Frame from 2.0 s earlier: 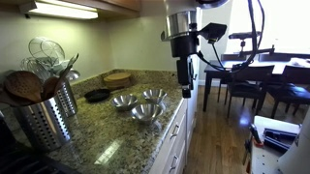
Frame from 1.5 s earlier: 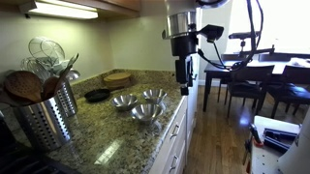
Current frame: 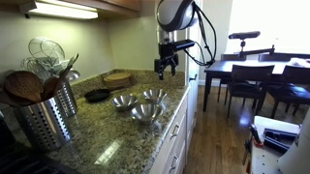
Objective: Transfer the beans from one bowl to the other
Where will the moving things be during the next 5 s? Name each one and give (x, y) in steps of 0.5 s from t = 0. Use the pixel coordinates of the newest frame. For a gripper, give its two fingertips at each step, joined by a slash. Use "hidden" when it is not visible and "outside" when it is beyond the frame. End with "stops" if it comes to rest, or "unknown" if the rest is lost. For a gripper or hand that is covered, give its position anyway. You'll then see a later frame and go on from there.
gripper: (173, 74)/(162, 79) (176, 83)/(165, 88) (173, 87)/(162, 92) (169, 88)/(158, 93) (167, 85)/(156, 89) (168, 90)/(158, 95) (166, 93)/(160, 96) (163, 93)/(160, 94) (162, 92)/(161, 92) (161, 91)/(160, 92) (158, 90)/(157, 91)

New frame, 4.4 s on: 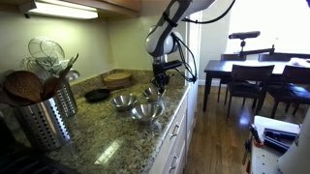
steel bowl: (154, 95) (151, 96) (154, 96) (157, 93) (157, 89) (157, 88) (155, 90) (152, 92) (149, 92) (146, 93) (148, 95)
brown beans: (155, 98) (152, 99) (154, 99) (157, 97) (157, 93) (157, 93) (155, 96) (152, 98) (150, 99) (147, 100) (148, 101)
gripper: (162, 92)/(161, 92) (158, 90)/(157, 91) (161, 91)/(160, 91) (164, 87)/(163, 87) (164, 81)/(163, 81) (163, 80)/(162, 81) (159, 81)/(158, 82) (157, 81)/(156, 82) (154, 81)/(154, 83) (149, 82)/(149, 83) (149, 82)/(149, 84)

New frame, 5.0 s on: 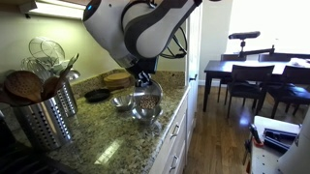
steel bowl: (148, 95) (150, 93) (152, 92) (148, 92) (143, 90) (139, 89) (151, 88) (166, 79) (171, 81) (164, 86) (156, 92)
brown beans: (148, 101) (150, 103) (149, 111) (148, 116) stops
gripper: (149, 82)/(149, 84) (151, 80)/(151, 81) (152, 77)/(152, 79) (147, 78)/(147, 80) (142, 76)/(142, 78) (134, 74)/(134, 76) (150, 75)/(150, 77) (170, 66)/(169, 68) (179, 72)/(178, 73) (173, 82)/(172, 83) (163, 91)/(162, 91)

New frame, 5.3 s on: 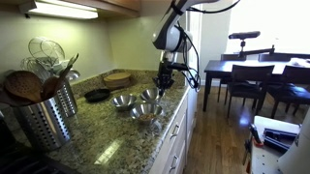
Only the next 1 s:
gripper: (162, 95)/(161, 95) (166, 95)/(160, 95) (171, 92)/(160, 94)

